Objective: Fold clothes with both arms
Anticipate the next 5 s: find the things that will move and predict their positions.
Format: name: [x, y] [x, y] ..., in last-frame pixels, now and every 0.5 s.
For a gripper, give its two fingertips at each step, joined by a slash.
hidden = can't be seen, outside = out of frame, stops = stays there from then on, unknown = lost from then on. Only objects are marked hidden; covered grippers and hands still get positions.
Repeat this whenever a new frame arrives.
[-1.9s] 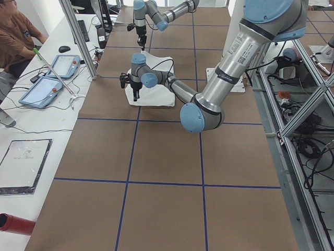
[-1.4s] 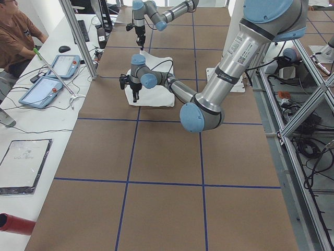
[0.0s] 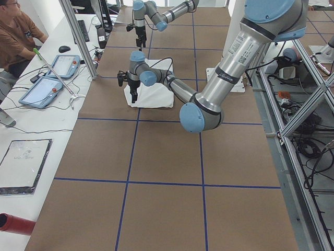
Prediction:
white cloth: [150, 84] [150, 84] [150, 84] [150, 84] [150, 84] [151, 83] [158, 79] [168, 72] [179, 66] [184, 64] [184, 64]
robot's left gripper: [133, 103]/[132, 95] [133, 99]/[131, 90] [134, 95]/[132, 85] [134, 95]/[132, 85] [134, 95]/[132, 86] [134, 96]/[132, 86] [133, 96]/[131, 86] [133, 95]/[131, 85] [134, 92]/[132, 82] [135, 89]/[133, 79] [144, 87]/[143, 77]
robot's right gripper: [141, 52]/[144, 48] [151, 51]/[155, 47] [164, 59]/[166, 54] [168, 62]/[169, 57] [169, 63]/[170, 59] [170, 60]/[170, 60] [173, 52]/[173, 52] [183, 44]/[183, 44] [202, 46]/[202, 46] [213, 47]/[213, 46] [206, 47]/[205, 43]

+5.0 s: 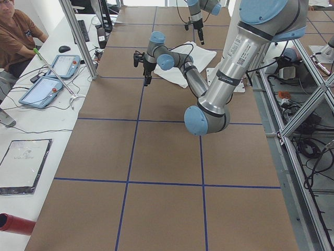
white cloth: [184, 64] [184, 64] [184, 64] [184, 64] [184, 64] [184, 64] [184, 64] [181, 66] [177, 69] [171, 72] [161, 76]
robot's left gripper: [144, 87]/[143, 77] [168, 82]/[166, 72] [183, 82]/[179, 73] [185, 85]/[181, 76] [189, 87]/[184, 78] [189, 87]/[185, 80] [186, 88]/[183, 83] [184, 83]/[184, 83] [175, 85]/[175, 85] [154, 91]/[154, 91] [133, 88]/[133, 88]
robot's right gripper: [205, 46]/[205, 43] [184, 32]/[186, 30] [175, 23]/[177, 22] stops

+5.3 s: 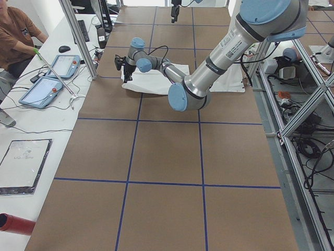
robot's left gripper: [127, 83]/[126, 83] [121, 83]/[121, 81] [120, 86]/[119, 77] [129, 94]/[128, 83] [141, 96]/[140, 84] [145, 96]/[143, 84] stops
robot's right gripper: [173, 24]/[176, 22] [172, 24]/[175, 23] [172, 28]/[174, 26] [174, 45]/[174, 40] [175, 61]/[173, 54] [180, 70]/[176, 62] [184, 73]/[179, 65] stops

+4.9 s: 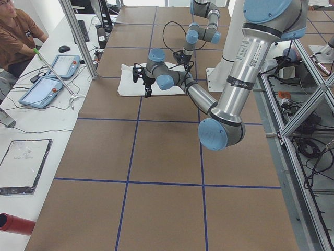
robot's left gripper: [146, 97]/[144, 86] [146, 96]/[145, 84] [146, 95]/[145, 83] [146, 93]/[145, 82] [165, 88]/[162, 77] [183, 89]/[179, 79] [192, 93]/[186, 84] [192, 94]/[187, 86] stops
robot's right gripper: [185, 74]/[180, 66] [183, 71]/[178, 63] [182, 66]/[177, 59] [179, 62]/[175, 54] [179, 58]/[175, 51] [180, 57]/[177, 51] stops

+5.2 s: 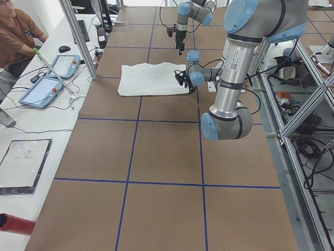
robot's left gripper: [190, 93]/[186, 88] [190, 94]/[186, 89] [189, 94]/[186, 89] [188, 91]/[188, 91] [187, 88]/[186, 88] [186, 88]/[186, 87] [186, 87]/[185, 87] stops
robot's right gripper: [180, 55]/[177, 50] [180, 55]/[177, 49] [180, 54]/[177, 49] [180, 54]/[177, 49] [180, 55]/[179, 49] [184, 61]/[186, 55] [183, 65]/[187, 60] [183, 69]/[187, 63] [184, 71]/[188, 65] stops

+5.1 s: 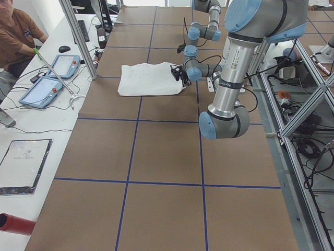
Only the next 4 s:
white cloth: [153, 79] [153, 79] [153, 79] [153, 79] [153, 79] [153, 79] [154, 79] [159, 78] [168, 78]
robot's left gripper: [183, 86]/[183, 86] [183, 86]/[183, 86] [183, 86]/[183, 86] [183, 86]/[183, 86] [183, 86]/[183, 86] [183, 86]/[183, 86] [184, 84]/[184, 83] [189, 78]/[189, 78] [200, 74]/[200, 74]
robot's right gripper: [185, 72]/[190, 66] [184, 72]/[189, 66] [183, 72]/[188, 66] [183, 72]/[188, 66] [183, 72]/[186, 68] [183, 70]/[183, 70] [183, 69]/[183, 68] [185, 63]/[186, 62] [194, 60]/[195, 59]

